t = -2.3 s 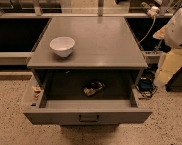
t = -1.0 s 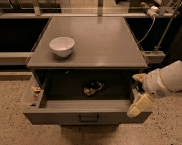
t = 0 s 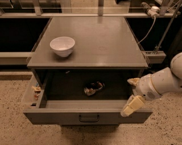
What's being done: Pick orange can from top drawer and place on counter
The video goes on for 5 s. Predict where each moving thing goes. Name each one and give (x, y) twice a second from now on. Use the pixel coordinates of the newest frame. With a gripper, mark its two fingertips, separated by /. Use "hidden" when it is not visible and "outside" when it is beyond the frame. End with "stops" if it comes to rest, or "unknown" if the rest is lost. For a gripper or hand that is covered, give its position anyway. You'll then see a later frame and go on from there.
crushed orange can: (94, 88) (94, 88) (94, 88) (94, 88) (94, 88) (94, 88) (93, 87) (91, 89) (89, 91) (88, 92) (87, 92)
robot gripper: (122, 115)/(128, 81) (116, 110)/(121, 79) (109, 105)/(115, 76) (105, 103)/(112, 75) (98, 101)/(106, 73) (95, 101)/(104, 74) (88, 103)/(98, 76) (87, 103)/(96, 78) (85, 103)/(93, 80) (85, 102)/(91, 81) (85, 99)/(90, 84)

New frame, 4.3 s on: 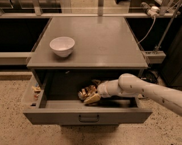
crushed orange can: (88, 92) (87, 92) (88, 92) (91, 90) (93, 89) (99, 82) (103, 70) (102, 67) (99, 60) (95, 52) (94, 49)
robot gripper: (84, 103)/(92, 81) (85, 100)/(90, 83) (87, 99)/(92, 83) (90, 98)/(95, 82) (94, 97)/(99, 82) (99, 90)/(104, 73) (103, 78)/(109, 60) (103, 76)/(109, 57) (101, 68)/(104, 50) (98, 60)/(99, 44) (96, 56)/(99, 42)

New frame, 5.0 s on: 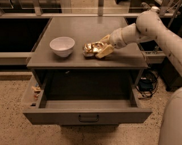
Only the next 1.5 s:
robot gripper: (96, 56)/(99, 42) (96, 56)/(98, 41) (96, 55)/(99, 40) (96, 54)/(100, 38)

